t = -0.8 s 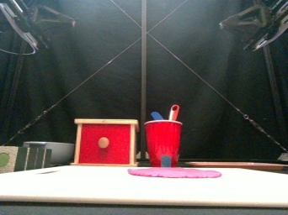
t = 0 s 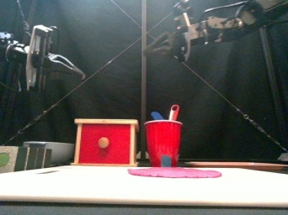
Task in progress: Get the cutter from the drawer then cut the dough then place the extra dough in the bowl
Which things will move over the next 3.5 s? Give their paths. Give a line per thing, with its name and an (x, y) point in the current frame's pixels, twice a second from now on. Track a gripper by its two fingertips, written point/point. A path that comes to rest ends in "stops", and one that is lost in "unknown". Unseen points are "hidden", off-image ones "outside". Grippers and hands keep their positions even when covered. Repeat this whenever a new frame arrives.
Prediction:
robot's left gripper: (79, 80)/(79, 80) (82, 111)/(82, 110) (91, 123)/(93, 121) (82, 137)/(103, 118) (87, 145)/(109, 128) (89, 147)/(107, 133) (94, 147)/(108, 136) (93, 145)/(107, 134)
robot's right gripper: (138, 54)/(139, 55) (105, 103)/(105, 103) (113, 118)/(114, 118) (116, 120)/(116, 121) stops

